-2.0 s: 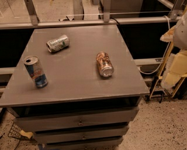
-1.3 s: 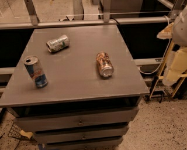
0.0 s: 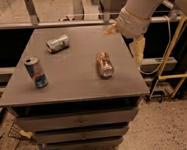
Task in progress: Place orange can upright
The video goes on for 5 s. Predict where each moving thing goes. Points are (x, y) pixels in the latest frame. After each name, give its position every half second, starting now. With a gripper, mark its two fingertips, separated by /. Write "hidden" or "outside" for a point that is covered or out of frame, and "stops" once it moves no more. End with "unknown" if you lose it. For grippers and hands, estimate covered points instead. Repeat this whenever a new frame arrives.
orange can: (105, 64) (105, 64) (105, 64) (105, 64) (105, 64) (105, 64) (105, 64) (104, 63) (104, 60) (103, 57) (102, 53)
robot gripper: (102, 36)/(138, 65) (98, 36)/(136, 58) (97, 39)/(136, 54) (97, 42)/(136, 54) (95, 48)/(133, 55) (91, 54)/(129, 56) (89, 61)/(126, 57) (88, 62)/(123, 58) (91, 60)/(117, 56) (93, 58)/(112, 55) (93, 54)/(109, 51)

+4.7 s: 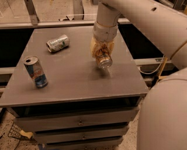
orange can: (103, 56) (102, 52) (101, 48) (101, 42) (101, 37) (103, 38) (104, 39) (105, 41) (106, 42) (107, 44) (108, 48)
robot gripper: (93, 57)/(110, 54) (92, 53)/(109, 49) (91, 50)/(107, 44) (91, 44)/(102, 38) (91, 39)/(97, 33) (93, 40)/(98, 33) (95, 40)/(99, 34) (96, 41)/(100, 34) (97, 42)/(101, 36) (98, 44)/(102, 37) (100, 47)/(104, 40)

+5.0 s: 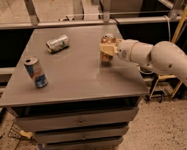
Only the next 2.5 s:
orange can: (108, 48) (106, 50) (105, 51) stops
robot gripper: (100, 47)/(104, 40) (98, 50)/(102, 43) (97, 51)/(101, 44) (97, 52)/(101, 45) (94, 54)/(101, 43) (91, 56)/(101, 41)

